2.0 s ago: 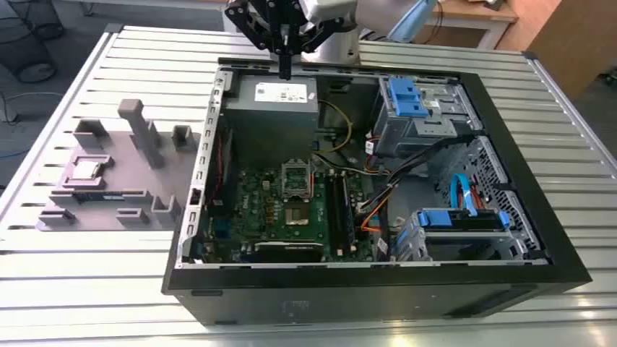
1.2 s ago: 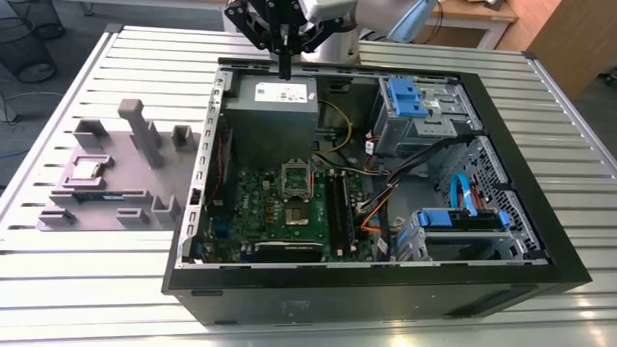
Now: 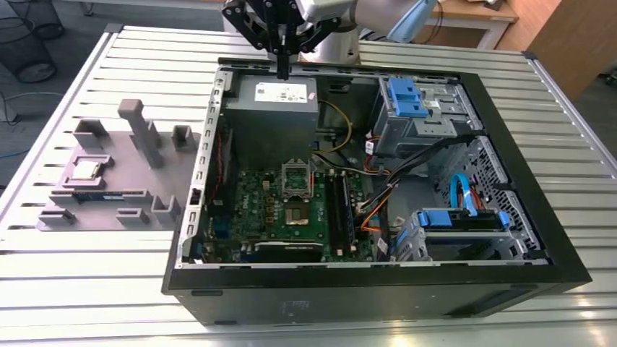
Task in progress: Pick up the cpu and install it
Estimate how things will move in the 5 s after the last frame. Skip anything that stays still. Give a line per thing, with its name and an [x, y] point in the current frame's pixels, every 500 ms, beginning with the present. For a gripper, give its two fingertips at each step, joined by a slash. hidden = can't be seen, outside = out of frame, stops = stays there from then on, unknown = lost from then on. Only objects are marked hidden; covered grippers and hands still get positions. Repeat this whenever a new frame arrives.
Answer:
gripper: [284, 85]/[284, 85] [283, 85]/[283, 85] [281, 85]/[281, 85] [279, 85]/[278, 85] [275, 85]/[274, 85] [271, 85]/[271, 85] [268, 85]/[268, 85] [266, 85]/[266, 85] [264, 85]/[263, 85] stops

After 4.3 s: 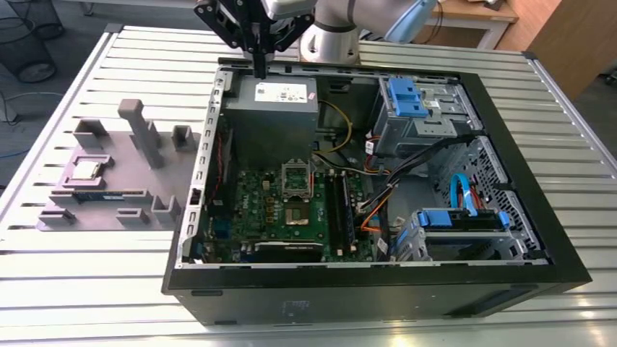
gripper: [262, 85]/[262, 85] [260, 85]/[259, 85] [259, 85]/[259, 85] [257, 85]/[257, 85] [255, 85]/[255, 85] [251, 85]/[251, 85] [246, 85]/[246, 85] [244, 85]/[244, 85] [243, 85]/[243, 85] stops

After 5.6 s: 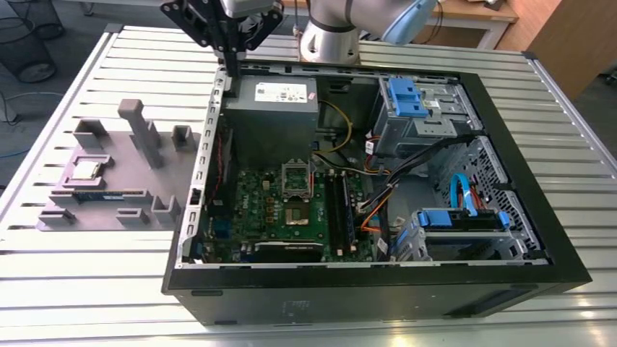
gripper: [237, 85]/[236, 85] [235, 85]/[234, 85] [232, 85]/[232, 85] [231, 85]/[231, 85] [229, 85]/[229, 85] [229, 85]/[228, 85] [228, 85]/[227, 85] stops

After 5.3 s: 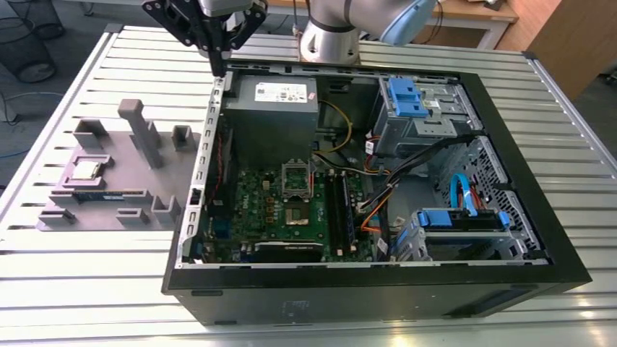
gripper: [223, 85]/[222, 85] [222, 85]/[221, 85] [221, 85]/[220, 85] [219, 85]/[218, 85] [215, 85]/[215, 85] [211, 85]/[210, 85] [205, 86]/[205, 86] [199, 86]/[198, 86] [192, 86]/[191, 86] [185, 86]/[184, 86] [177, 87]/[177, 87]

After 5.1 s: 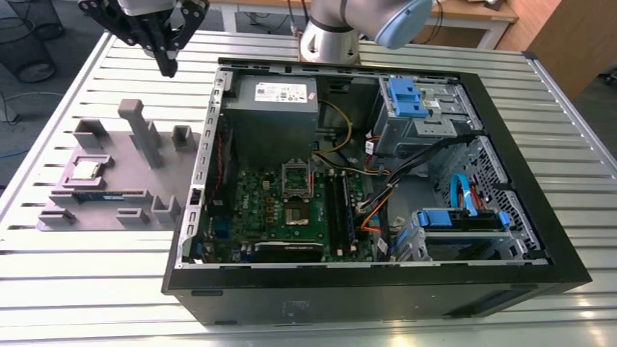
gripper: [175, 87]/[175, 87] [168, 87]/[167, 87] [160, 88]/[160, 88] [152, 88]/[152, 88] [145, 89]/[145, 89] [139, 89]/[139, 89] [134, 90]/[134, 90] [131, 90]/[131, 90] stops

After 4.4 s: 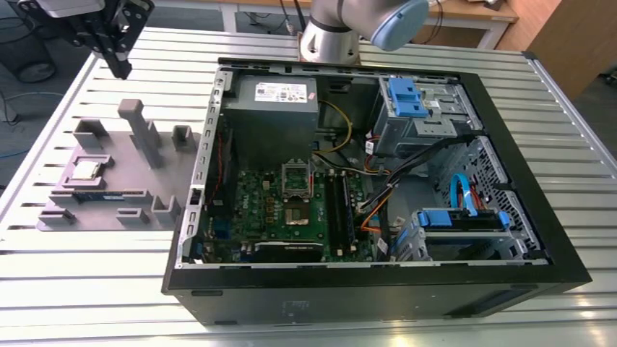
gripper: [130, 90]/[130, 90] [128, 90]/[127, 90] [124, 91]/[123, 91] [119, 94]/[119, 94] [115, 96]/[114, 96] [112, 98]/[111, 98] [108, 100]/[107, 100] [104, 102]/[104, 102] [100, 103]/[99, 103] [95, 104]/[95, 104] [93, 104]/[93, 104]

